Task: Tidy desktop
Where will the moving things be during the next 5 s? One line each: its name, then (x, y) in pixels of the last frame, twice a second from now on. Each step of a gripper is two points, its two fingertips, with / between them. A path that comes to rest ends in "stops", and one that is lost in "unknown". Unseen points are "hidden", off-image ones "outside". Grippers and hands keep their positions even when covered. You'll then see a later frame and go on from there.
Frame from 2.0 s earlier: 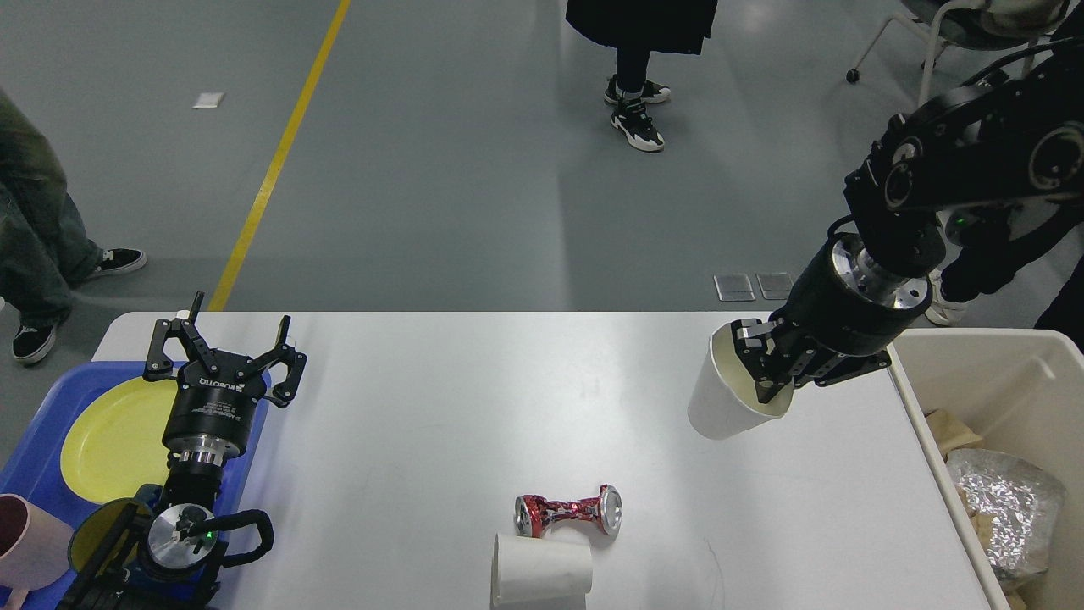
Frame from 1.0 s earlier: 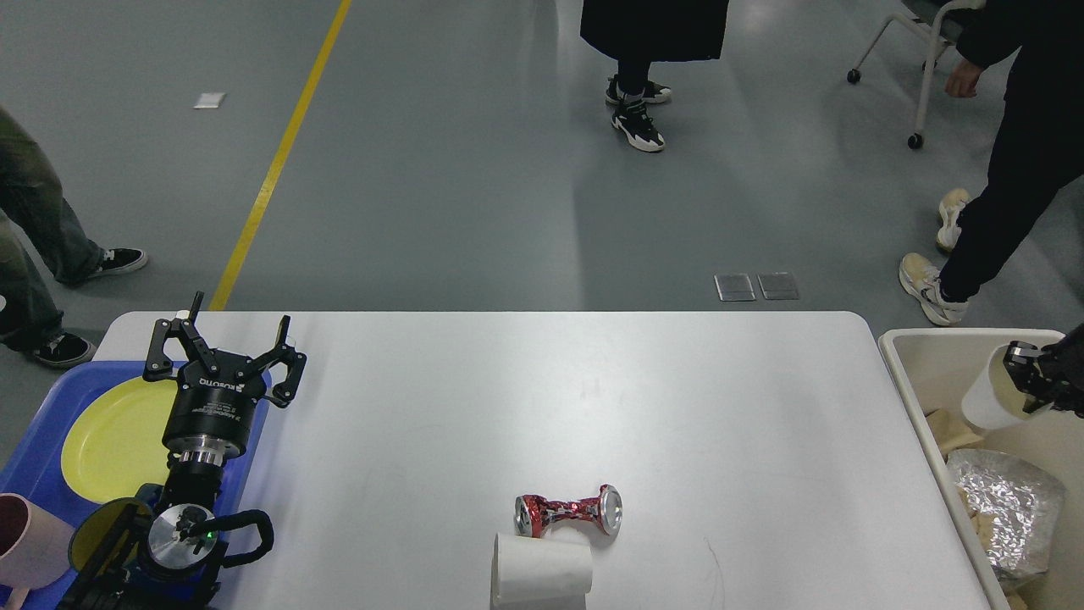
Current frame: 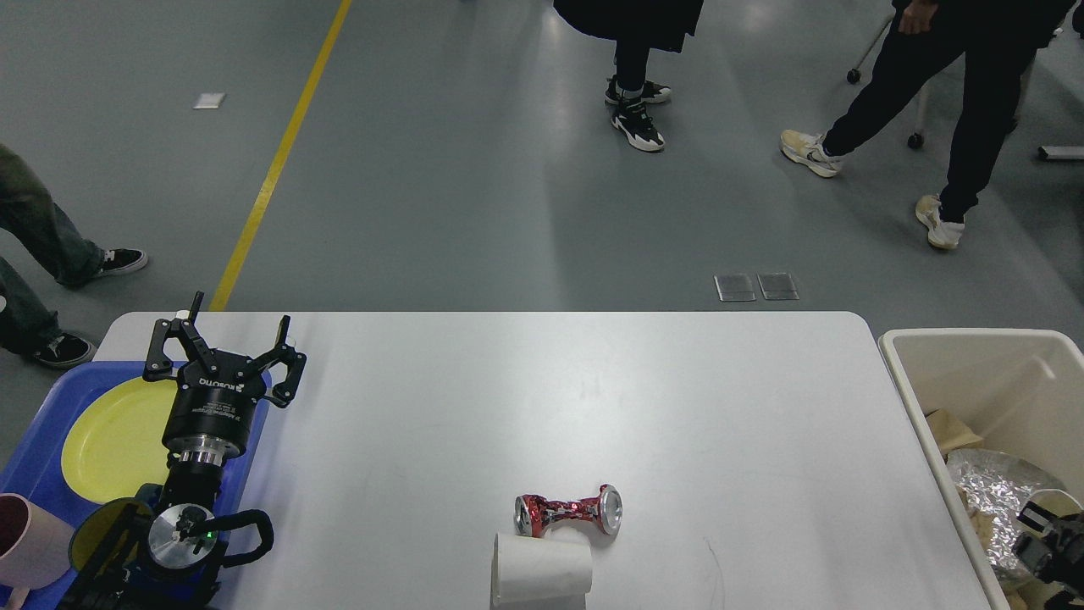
white paper cup: (1047, 524) (1032, 541) (1028, 588) (1028, 601) stops
robot's right gripper: outside (1035, 518)/outside (1028, 492)/outside (965, 383)/(1041, 418) (806, 325)/(893, 329) (765, 376)/(868, 374) (730, 369)/(831, 366) (608, 443)/(683, 412) (517, 553)/(561, 487) (510, 587)/(543, 524) (519, 588)/(552, 526)

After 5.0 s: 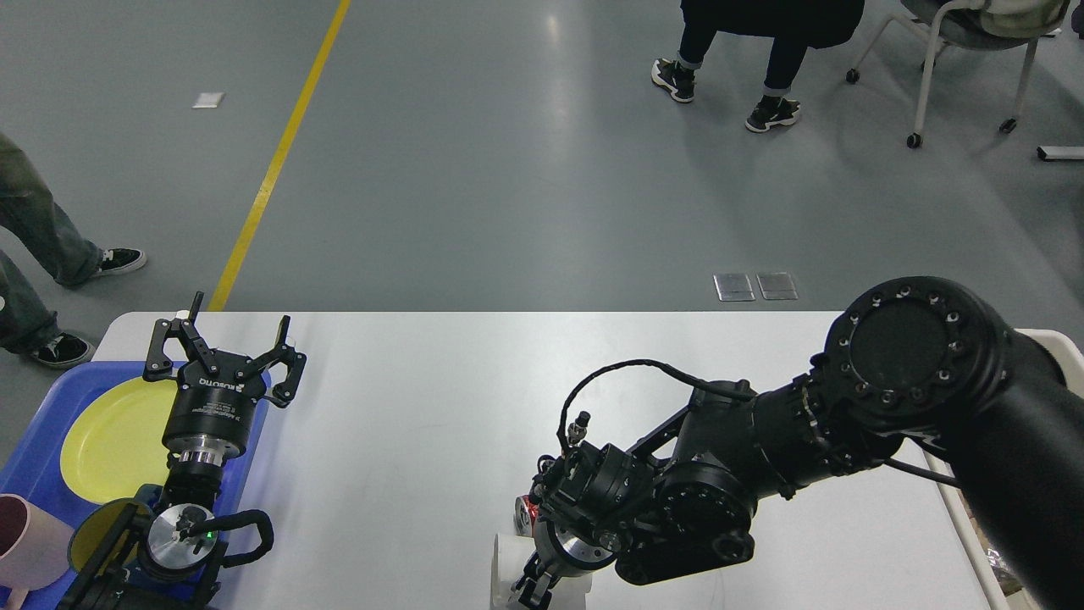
white paper cup: (542, 569) (538, 568) (534, 566) (532, 562) (547, 549) (605, 509) (694, 393) (813, 339) (944, 361) (1015, 453) (1053, 518)
crushed red can: (567, 512) (568, 510) (569, 507) (569, 505) (573, 502) (586, 495) stops
robot's right gripper: (518, 588)/(552, 526) (522, 596)/(559, 532) (528, 592)/(561, 537) (531, 578)/(556, 541) (557, 559)/(557, 559) (608, 538)/(608, 538) (694, 405)/(694, 405) (811, 344)/(811, 344) (1014, 328)/(1014, 328) (1075, 421)/(1075, 421) (1068, 501)/(1068, 501)

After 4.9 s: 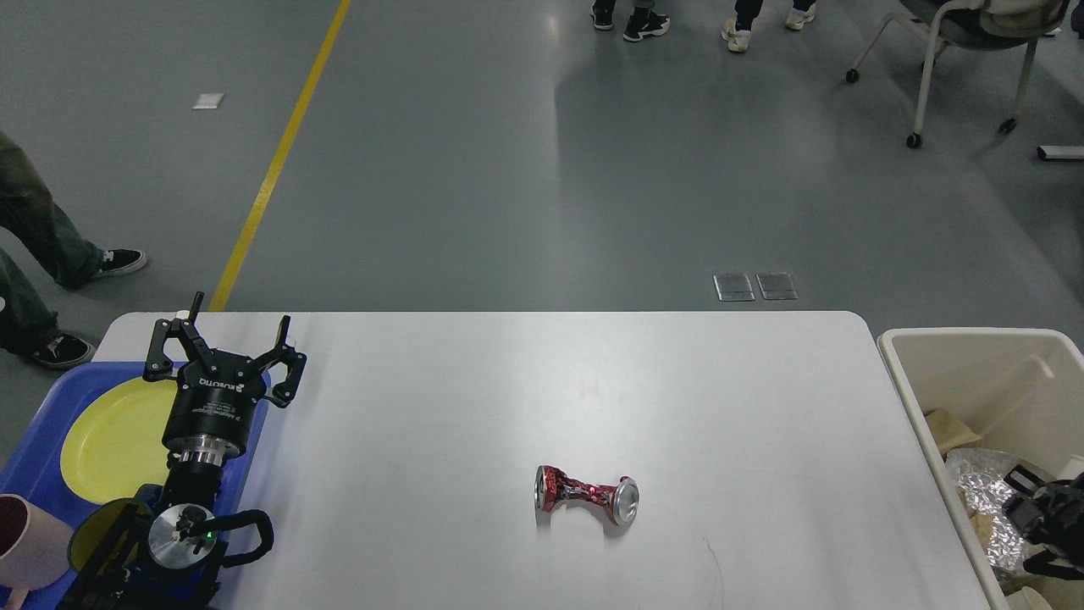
white paper cup: (1055, 515) (1038, 535) (1021, 554) (1020, 559) (1020, 559) (1020, 559) (1020, 559) (1020, 559) (1020, 559) hidden hidden
robot's right gripper: (1069, 500)/(1069, 500) (1029, 479)/outside (1033, 471)/outside (1010, 390)/outside (845, 318)/(928, 332) (788, 339)/(892, 334) (765, 351)/(869, 347) (655, 371)/(736, 346) (527, 491)/(572, 432) (543, 506)/(578, 449) (567, 505)/(602, 453)

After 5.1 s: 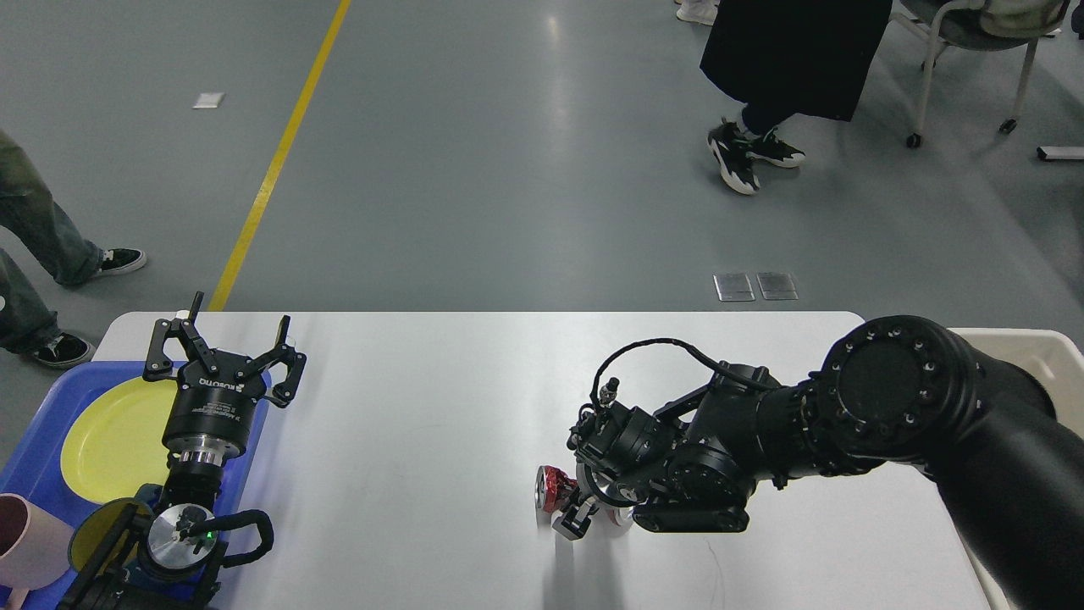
crushed red can: (586, 495) (586, 495) (586, 495) (590, 491) (612, 473) (663, 421) (752, 345) (858, 310) (1060, 328) hidden (1059, 529)
robot's right gripper: (567, 507)/(601, 455) (585, 515)/(616, 465) (589, 503)/(615, 462) (602, 497)/(609, 486) (622, 486)/(622, 486) (665, 432)/(665, 432) (749, 354)/(749, 354) (828, 315)/(828, 315) (1064, 331)/(1064, 331) outside outside

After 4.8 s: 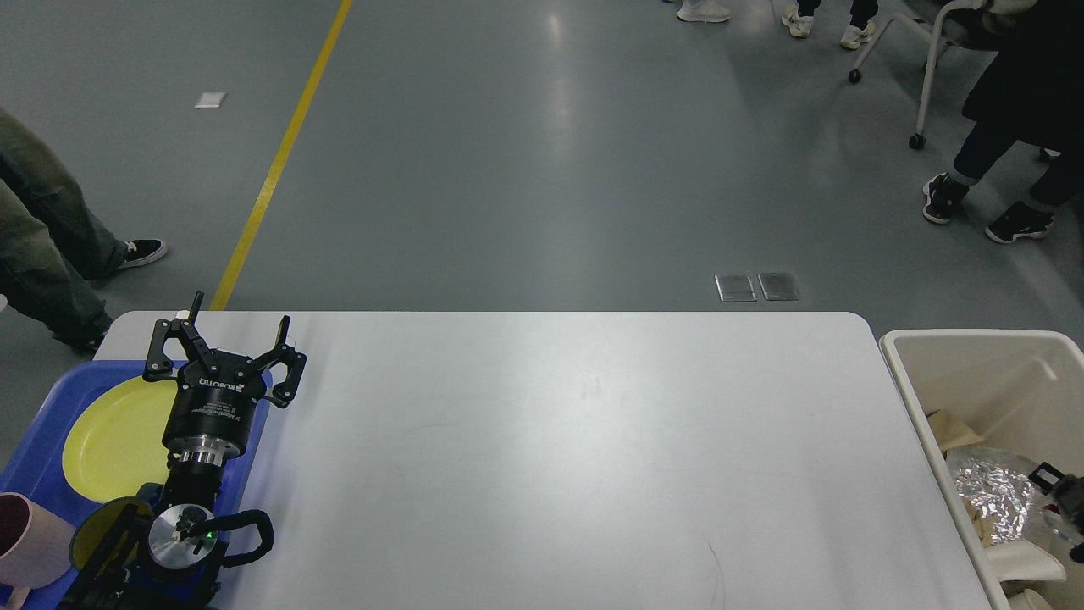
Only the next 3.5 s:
crushed red can: (1067, 524) (1044, 539) (1029, 536) (1014, 534) (999, 532) (991, 531) (987, 530) hidden
robot's right gripper: outside outside (1060, 481)/outside (1060, 480)/outside (1053, 466)/outside (983, 327)/(1018, 387) (895, 225)/(850, 280) (858, 243)/(799, 285)

